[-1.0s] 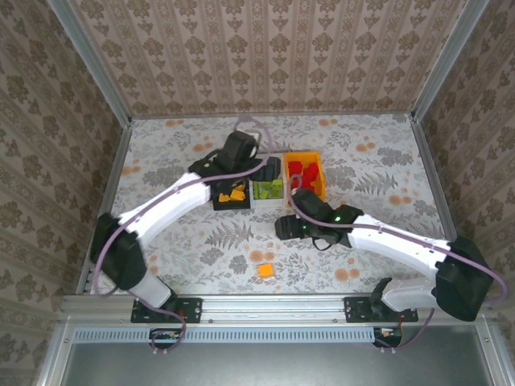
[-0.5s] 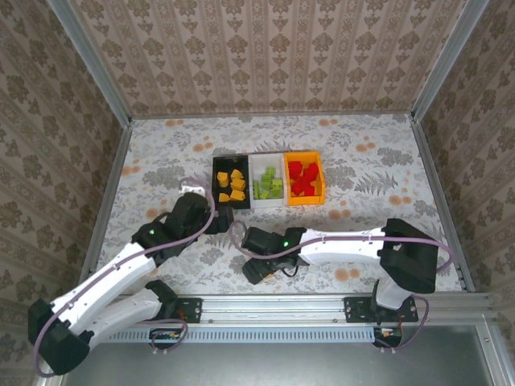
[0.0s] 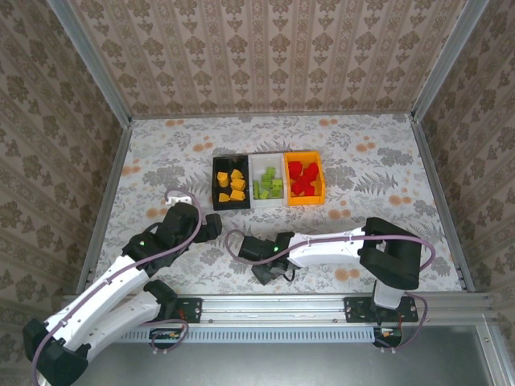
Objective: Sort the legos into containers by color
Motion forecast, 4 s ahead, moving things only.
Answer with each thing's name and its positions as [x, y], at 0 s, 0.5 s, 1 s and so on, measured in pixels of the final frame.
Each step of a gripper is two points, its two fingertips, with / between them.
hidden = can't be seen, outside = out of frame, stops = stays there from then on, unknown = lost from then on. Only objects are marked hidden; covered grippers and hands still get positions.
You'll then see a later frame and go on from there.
robot's left gripper: [185, 223]/[214, 219] [179, 228]/[209, 223] [178, 234]/[206, 228] [178, 235]/[207, 229] [177, 210]/[207, 205] [140, 189]/[170, 183] [150, 186]/[177, 183] stops
robot's right gripper: [263, 273]/[275, 263] [255, 242]/[265, 236] [223, 184]/[234, 181] [218, 171]/[239, 167] [255, 171]/[285, 167] [303, 177]/[334, 180] [326, 174]/[356, 182] [365, 171]/[395, 180] [350, 180]/[378, 183]

